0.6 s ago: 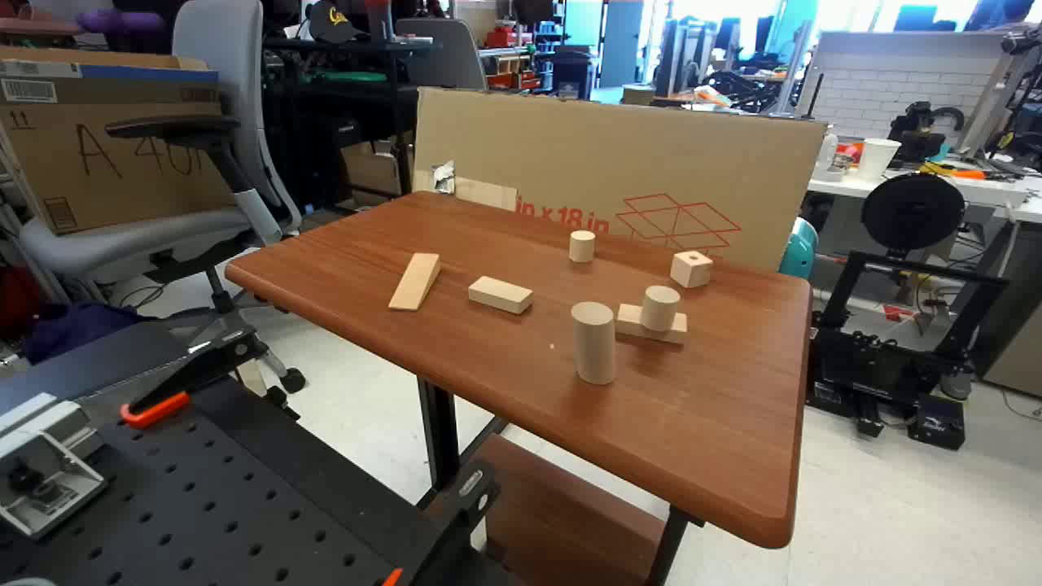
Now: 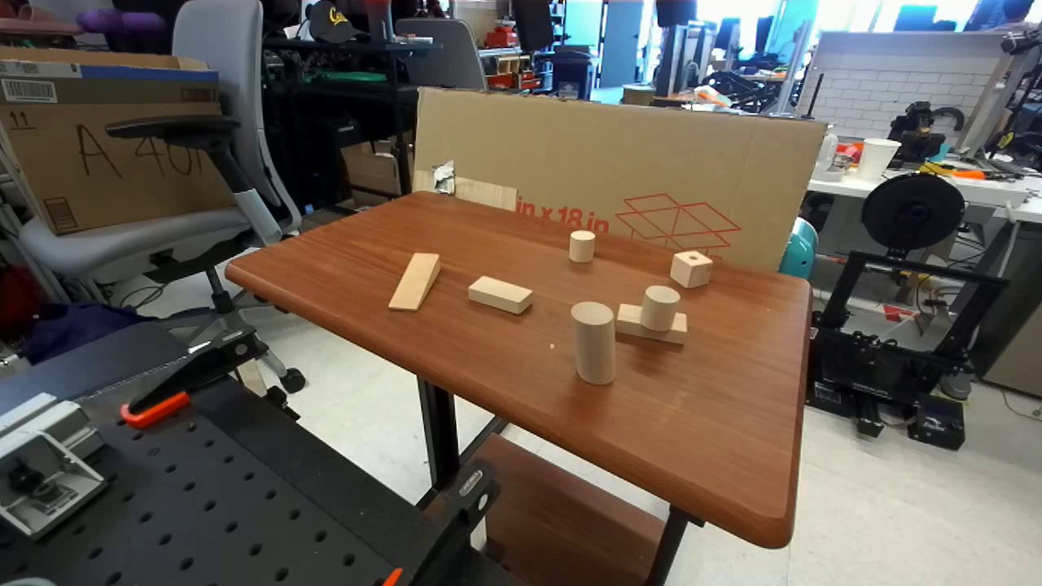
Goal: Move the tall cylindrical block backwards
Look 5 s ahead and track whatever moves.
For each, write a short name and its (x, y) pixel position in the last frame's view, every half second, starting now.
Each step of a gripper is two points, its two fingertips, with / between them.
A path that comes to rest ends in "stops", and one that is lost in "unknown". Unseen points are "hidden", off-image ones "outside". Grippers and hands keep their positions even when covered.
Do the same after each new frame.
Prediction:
tall wooden cylinder: (594, 343) (594, 343) (594, 343) (594, 343) (595, 343) (588, 335) (548, 291) (554, 240) stops
gripper: (674, 30)/(544, 53) (612, 223)/(510, 199) (592, 295)/(495, 263) (641, 318)/(532, 284) (655, 363)/(545, 324) (617, 360)/(565, 343) (559, 298)/(523, 287) (568, 231)/(534, 225) (567, 249)/(539, 247) (563, 238)/(537, 236) (567, 252)/(511, 247)

